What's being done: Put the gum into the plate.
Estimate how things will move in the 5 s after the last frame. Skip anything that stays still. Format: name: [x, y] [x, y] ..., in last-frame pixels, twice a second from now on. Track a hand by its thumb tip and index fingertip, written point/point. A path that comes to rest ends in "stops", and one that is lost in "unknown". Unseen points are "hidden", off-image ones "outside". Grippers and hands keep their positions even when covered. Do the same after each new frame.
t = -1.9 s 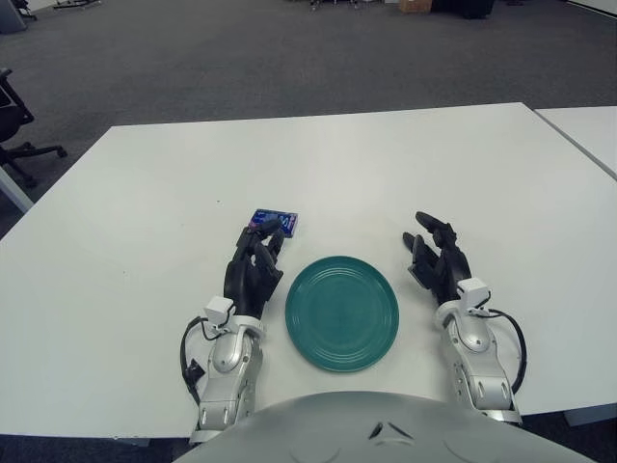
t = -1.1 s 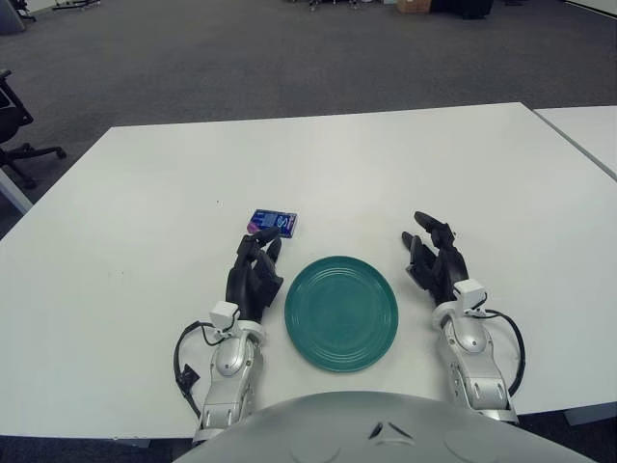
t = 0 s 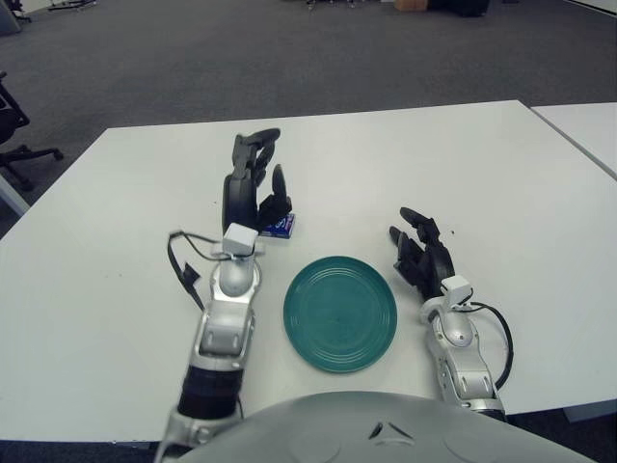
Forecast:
blue gum pack: [273, 223] [273, 223] [273, 223] [273, 223] [273, 223] [273, 223] [275, 219] [274, 215] [270, 212] [268, 208] [276, 190]
left robot hand: [279, 166]/[279, 132] [280, 201]/[277, 158] [280, 221]/[284, 180] [281, 232]/[290, 194] [282, 232]/[291, 197] [279, 233]/[284, 202] [283, 233]/[287, 202] [279, 231]/[287, 203] [270, 229]/[285, 204] [267, 224]/[283, 200] [274, 207]/[292, 180]
right robot hand: [403, 233]/[401, 209] [409, 234]/[409, 211] [412, 237]/[411, 214] [414, 240]/[413, 215] [418, 241]/[417, 216] [423, 241]/[424, 216] [430, 245]/[430, 220] [437, 246]/[436, 221] [442, 245]/[440, 221] stops

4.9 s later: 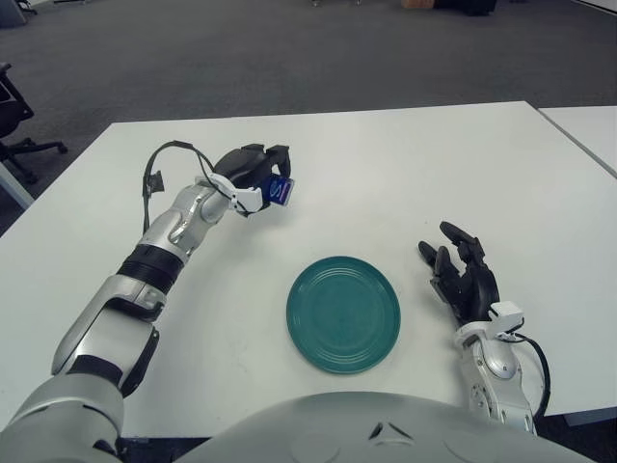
blue gum pack: [271, 187] [294, 203] [324, 245] [353, 299] [359, 315] [365, 313] [373, 316] stops
left robot hand: [269, 204]/[286, 176] [294, 222]/[315, 192] [320, 264]/[348, 234] [342, 314]/[380, 288] [347, 327]/[387, 306] [356, 330]/[394, 294] [366, 336]/[402, 269] [366, 333]/[399, 243] [321, 275]/[335, 213] [268, 220]/[267, 191] [235, 226]/[255, 209]
right robot hand: [443, 247]/[442, 224] [440, 246]/[439, 223] [433, 245]/[433, 222] [426, 243]/[426, 221] [424, 242]/[424, 220] [420, 243]/[422, 222] stops

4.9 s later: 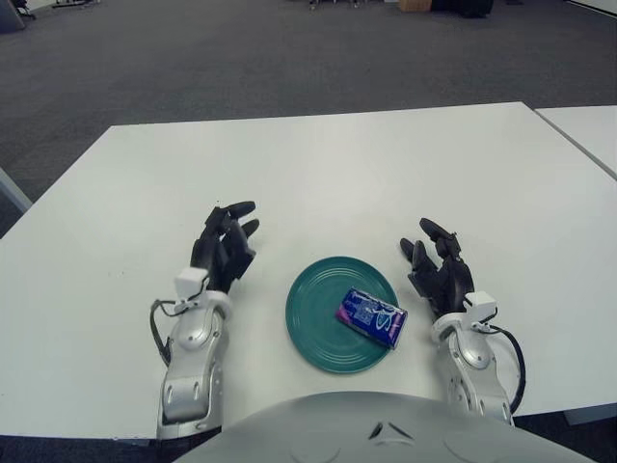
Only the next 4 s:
left robot hand: [234, 222]/[254, 205] [240, 244]/[263, 226] [249, 268]/[275, 248] [256, 272]/[280, 251] stops
right robot hand: [419, 242]/[421, 220] [413, 242]/[416, 219] [409, 242]/[411, 218] [407, 244]/[409, 221] [407, 246]/[408, 222] stops

